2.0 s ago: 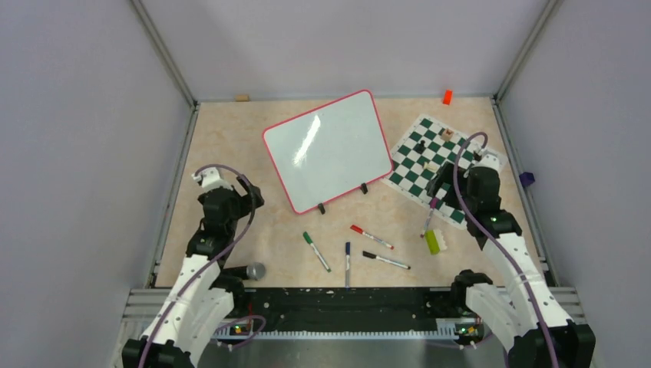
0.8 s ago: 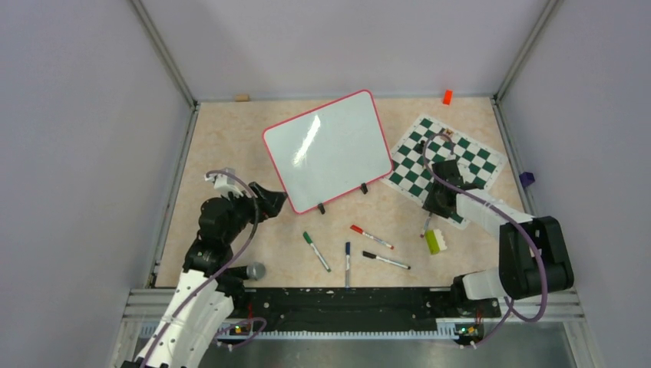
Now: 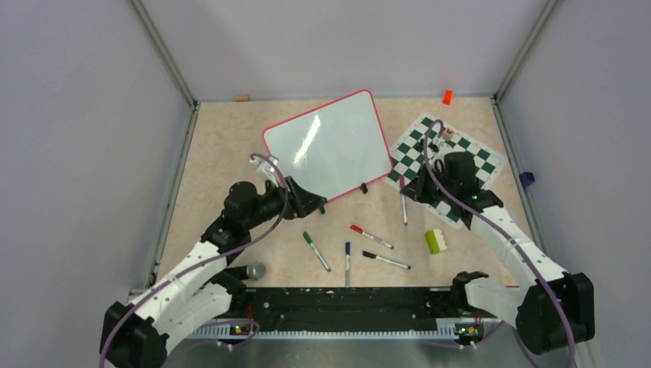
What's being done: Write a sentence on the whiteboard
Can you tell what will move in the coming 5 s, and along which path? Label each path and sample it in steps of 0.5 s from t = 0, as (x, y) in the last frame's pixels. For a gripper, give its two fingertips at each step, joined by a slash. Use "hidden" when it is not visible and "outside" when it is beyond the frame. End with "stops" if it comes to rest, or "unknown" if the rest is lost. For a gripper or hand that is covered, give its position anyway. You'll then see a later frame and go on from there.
white marker with purple tip: (404, 203) (375, 213) (374, 217) (373, 213) (374, 200) (375, 185) (374, 183) (374, 181) (374, 202) (397, 206) (427, 217)
purple marker cap: (402, 183) (365, 191) (364, 197) (362, 195) (359, 184) (353, 169) (353, 167) (354, 166) (307, 160) hidden hidden
robot's left gripper: (312, 199)/(325, 198) (346, 192)/(359, 191) (359, 191)/(366, 190) (366, 193)/(366, 193) (358, 176)/(358, 176) (356, 163)/(356, 163) (355, 160)/(355, 160) (357, 160)/(357, 160) (306, 155)/(307, 154) (284, 203)/(285, 202) (280, 223)/(282, 222)
robot's right gripper: (402, 191)/(403, 191) (369, 200)/(370, 200) (365, 203)/(366, 203) (363, 202)/(364, 201) (360, 192)/(368, 186) (369, 178)/(368, 178) (369, 175)/(367, 176) (367, 175)/(366, 176) (373, 202)/(373, 202) (392, 202)/(394, 203) (417, 215)/(419, 215)

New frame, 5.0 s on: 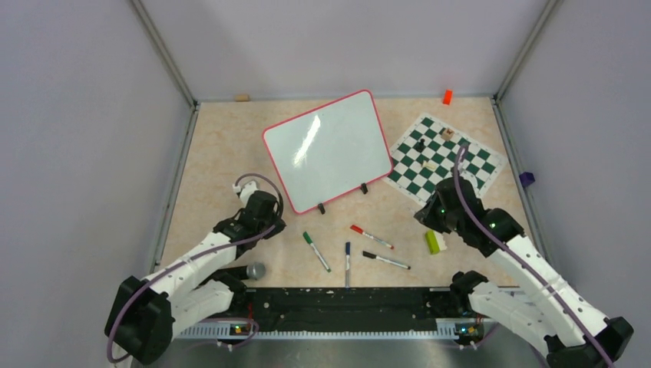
red-framed whiteboard: (328, 151) (328, 151) (328, 151) (328, 151) (328, 151) (328, 151) (328, 151) (328, 151) (328, 151) (335, 158) (344, 165)
white marker with purple tip: (429, 218) (429, 219) (428, 221) (426, 224) (426, 215) (423, 198) (423, 166) (411, 150) (400, 133) (405, 135) (416, 141)
robot's left gripper: (280, 224)/(282, 223) (283, 230)/(285, 228) (274, 233)/(288, 225) (264, 228)/(289, 217) (263, 221)/(289, 215) (270, 216)/(295, 212) (266, 200)/(289, 194) (272, 184)/(291, 181) (281, 171)/(296, 171) (289, 170)/(298, 172) (299, 173)/(304, 175)
robot's right gripper: (418, 215)/(420, 216) (425, 222)/(427, 223) (416, 221)/(418, 221) (416, 228)/(418, 228) (419, 217)/(421, 217) (411, 200)/(413, 200) (423, 153)/(425, 154) (395, 131)/(396, 132) (378, 132)/(379, 133) (376, 150)/(377, 150) (383, 154)/(384, 154)

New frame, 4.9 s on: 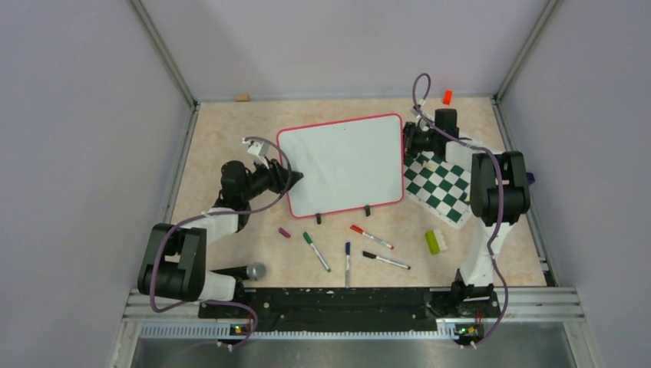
white marker with purple tip: (414, 141) (422, 139) (433, 136) (445, 131) (399, 141) (363, 168) (383, 185) (386, 193) (384, 198) stops
robot's left gripper: (296, 171)/(302, 174) (302, 178)/(308, 180) (284, 180)/(299, 181) (276, 179)/(292, 181) (279, 202)/(295, 204) (276, 197)/(294, 201) (277, 197)/(294, 201) (277, 196)/(294, 201) (278, 197)/(294, 202) (275, 196)/(292, 200) (272, 196)/(289, 199)
robot's right gripper: (380, 152)/(381, 153) (392, 151)/(393, 152) (420, 137)/(421, 138) (447, 131)/(448, 132) (406, 134)/(407, 135) (356, 166)/(358, 166) (385, 176)/(388, 175) (382, 195)/(384, 194) (383, 196)/(385, 195) (376, 193)/(378, 193) (383, 191)/(385, 190)

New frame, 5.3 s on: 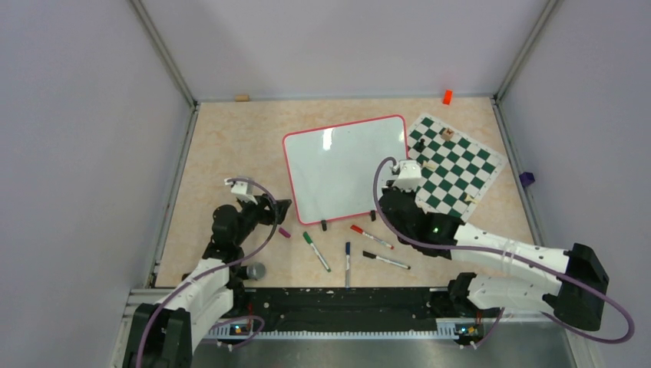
white marker with purple tip: (388, 200) (389, 201) (390, 201) (389, 201) (388, 201) (377, 192) (366, 183) (354, 173) (336, 164) (327, 160) (321, 155)
robot's left gripper: (272, 197)/(290, 200) (271, 193)/(291, 197) (275, 194)/(294, 199) (280, 196)/(298, 202) (278, 195)/(298, 202) (283, 190)/(302, 198) (280, 189)/(300, 198) (280, 189)/(295, 195) (293, 179)/(299, 187) (295, 179)/(300, 186) (300, 180)/(300, 180)
robot's right gripper: (387, 193)/(389, 193) (387, 193)/(389, 193) (381, 193)/(383, 193) (384, 200)/(386, 200) (384, 198)/(385, 198) (372, 194)/(374, 194) (370, 191)/(372, 190) (351, 172)/(353, 172) (327, 165)/(329, 164) (321, 161)/(322, 160) (319, 159)/(321, 159)

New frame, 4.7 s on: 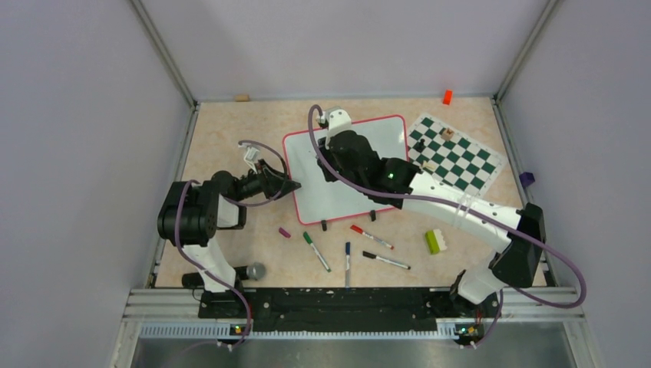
white marker with purple tip: (324, 159) (319, 153) (310, 150) (304, 150) (302, 149) (302, 155) (304, 160) (309, 150) (309, 149) (305, 151) (303, 150)
robot's right gripper: (320, 160)/(322, 160) (315, 155)/(317, 155) (306, 155)/(308, 154) (304, 151)/(306, 150) (302, 150)/(304, 149) (303, 157)/(305, 156) (305, 166)/(307, 165) (306, 155)/(308, 154) stops

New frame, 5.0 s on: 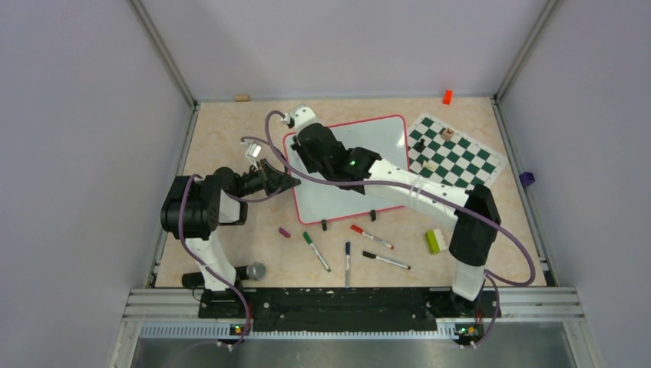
white marker with purple tip: (303, 150) (304, 148) (307, 152) (305, 155) (309, 159) (315, 159) (329, 149) (321, 144) (317, 143) (326, 144) (321, 149)
robot's right gripper: (307, 153)/(308, 151) (310, 150)/(312, 149) (314, 155)/(315, 154) (309, 160)/(311, 159) (307, 159)/(309, 158) (320, 167)/(321, 166) (327, 155)/(328, 154) (321, 150)/(323, 149) (321, 147)/(323, 146) (324, 148)/(325, 147) (322, 156)/(324, 155)

